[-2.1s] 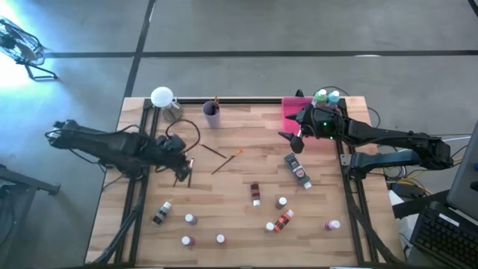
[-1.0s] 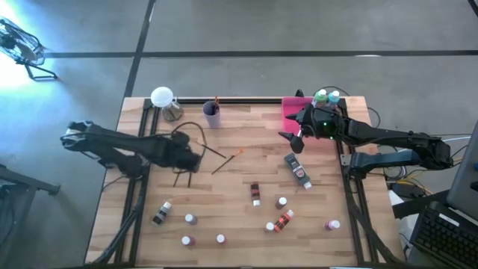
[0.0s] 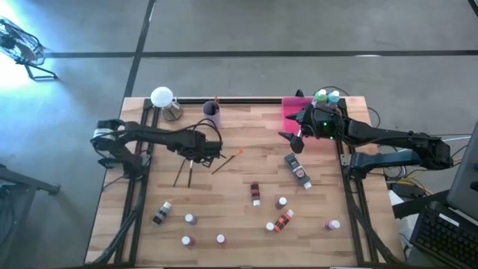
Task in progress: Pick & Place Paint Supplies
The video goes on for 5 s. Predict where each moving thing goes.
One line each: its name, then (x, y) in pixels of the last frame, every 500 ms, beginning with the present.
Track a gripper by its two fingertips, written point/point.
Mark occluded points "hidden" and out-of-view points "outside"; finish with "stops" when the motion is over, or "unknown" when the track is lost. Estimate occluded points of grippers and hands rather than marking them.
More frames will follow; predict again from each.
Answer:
black-handled paintbrush: (190, 173) (190, 173) (190, 173) (193, 169) (206, 150) (219, 130) (228, 111) (217, 96) (210, 99) (213, 103) (214, 104)
robot's left gripper: (190, 153)/(195, 155) (191, 157)/(195, 159) (191, 157)/(196, 159) (194, 158)/(195, 158) (204, 155)/(204, 155) (235, 134)/(235, 134) (233, 103)/(233, 103) (218, 89)/(218, 89) (210, 92)/(210, 92) (214, 96)/(214, 96) (217, 102)/(217, 102)

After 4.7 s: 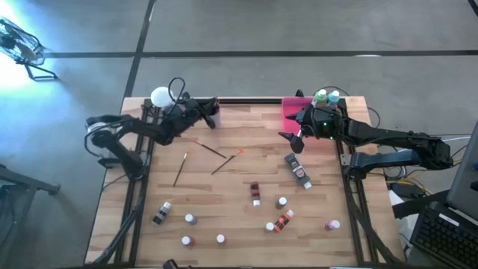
robot's left gripper: (216, 99)/(216, 99) (217, 104)/(217, 104) (217, 105)/(218, 106) (214, 94)/(218, 98) (206, 95)/(207, 101) (202, 129)/(203, 136) (195, 162)/(198, 168) (169, 187)/(173, 191) (155, 200)/(161, 203) (154, 204)/(162, 210) (158, 205)/(166, 210)

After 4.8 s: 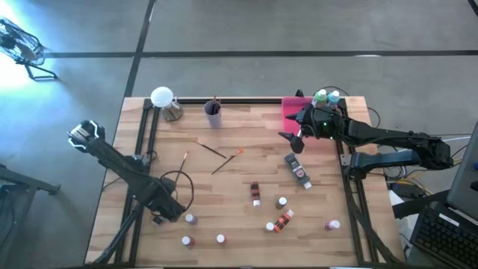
small black paint bottle with white cap: (162, 214) (162, 214) (162, 214) (162, 214) (162, 214) (162, 214) (162, 214) (164, 215) (176, 201) (202, 169) (225, 144)
robot's left gripper: (157, 206)/(165, 212) (160, 206)/(168, 211) (161, 209)/(168, 214) (161, 210)/(168, 215) (160, 210)/(168, 215) (161, 212)/(168, 216) (162, 212)/(168, 216) (164, 214)/(170, 218) (179, 198)/(184, 203) (203, 164)/(207, 170) (228, 138)/(231, 145)

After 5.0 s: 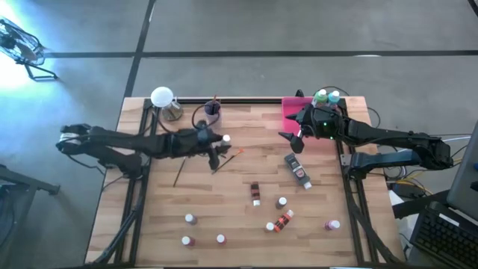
small black paint bottle with white cap: (225, 144) (236, 141) (247, 138) (256, 135) (260, 134) stops
robot's left gripper: (228, 138)/(231, 145) (235, 131)/(236, 139) (254, 133)/(254, 140) (263, 129)/(264, 137) stops
robot's right gripper: (279, 133)/(285, 118) (279, 133)/(285, 118) (271, 133)/(277, 119) (269, 131)/(274, 117) (261, 137)/(265, 122) (255, 136)/(258, 124) (257, 132)/(258, 126) stops

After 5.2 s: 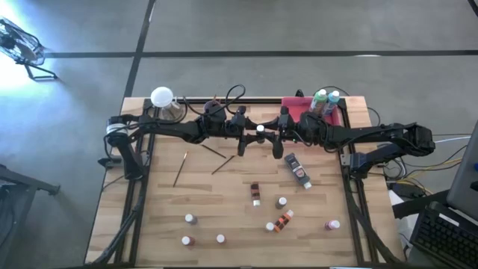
small black paint bottle with white cap: (261, 134) (270, 127) (280, 120) (306, 118) (324, 119) (335, 121) (332, 120) (329, 118) (324, 114) stops
robot's left gripper: (264, 128)/(265, 136) (264, 128)/(264, 137) (252, 113)/(256, 124) stops
robot's right gripper: (257, 132)/(258, 127) (257, 132)/(258, 127) (268, 122)/(270, 118) (306, 109)/(311, 108) (324, 111)/(329, 111) (334, 112)/(339, 113) (335, 113)/(339, 114) (330, 110)/(335, 112) (323, 107)/(328, 108) stops

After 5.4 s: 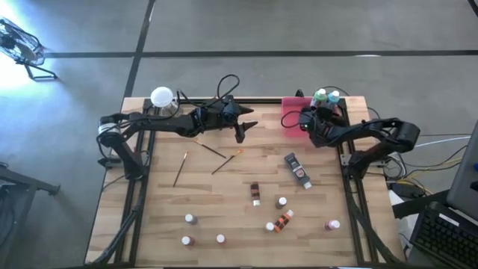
large dark paint bottle with white cap: (298, 170) (298, 170) (298, 170) (298, 170) (298, 170) (298, 170) (298, 170) (298, 170) (297, 170) (295, 170) (288, 170)
robot's left gripper: (253, 111)/(257, 122) (253, 111)/(257, 122) (253, 113)/(257, 124) (252, 118)/(256, 129) (256, 128)/(258, 140) (256, 133)/(257, 145) (256, 133)/(257, 145) (256, 133)/(257, 145) (256, 133)/(257, 145) (254, 137)/(254, 149) (249, 136)/(247, 142)
robot's right gripper: (321, 102)/(332, 106) (319, 97)/(333, 99) (305, 101)/(318, 97) (294, 121)/(303, 113) (300, 150)/(306, 143) (297, 163)/(304, 157) (298, 172)/(307, 165) (297, 177)/(308, 169) (297, 178)/(307, 171) (296, 178)/(301, 172) (290, 179)/(292, 171)

